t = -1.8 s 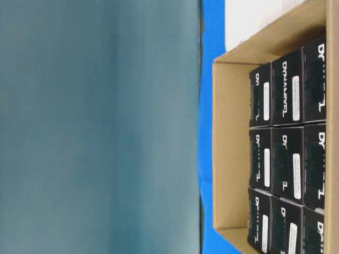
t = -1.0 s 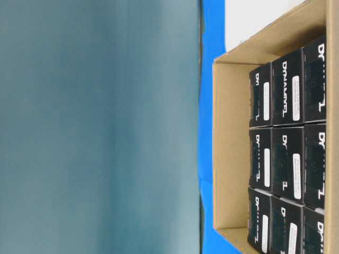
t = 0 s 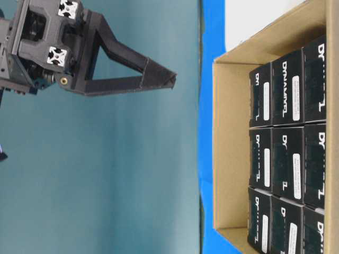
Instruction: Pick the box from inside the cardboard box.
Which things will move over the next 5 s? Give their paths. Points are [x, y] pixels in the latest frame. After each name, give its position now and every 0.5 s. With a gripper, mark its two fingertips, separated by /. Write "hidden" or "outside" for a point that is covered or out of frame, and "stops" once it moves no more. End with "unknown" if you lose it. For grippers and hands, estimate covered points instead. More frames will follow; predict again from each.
small black Dynamixel box: [273, 95] [273, 95] [273, 95] [273, 95] [271, 96] [266, 98] [266, 98] [266, 98] [266, 98] [263, 100] [199, 96]
black robot gripper: [176, 77]/[174, 84] [208, 82]/[205, 88] [239, 87]/[236, 92] [266, 91]/[263, 95] [271, 93]/[268, 97] [265, 95]/[260, 100] [276, 95]/[263, 103] [287, 94]/[266, 106] [291, 96]/[268, 107] [286, 99]/[262, 109] [213, 97]/[195, 103]

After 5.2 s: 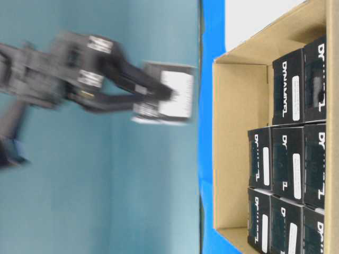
small black Dynamixel box: [164, 93] [147, 21] [207, 3] [248, 10] [251, 11] [255, 12] stops
black robot gripper: [173, 94]/[158, 99] [155, 13]/[141, 27] [217, 0]/[200, 11] [260, 2]/[239, 19] [264, 4]/[242, 19] [265, 13]/[238, 28] [230, 17]/[208, 30] [155, 14]/[143, 26] [115, 1]/[109, 11] [82, 0]/[78, 2] outside

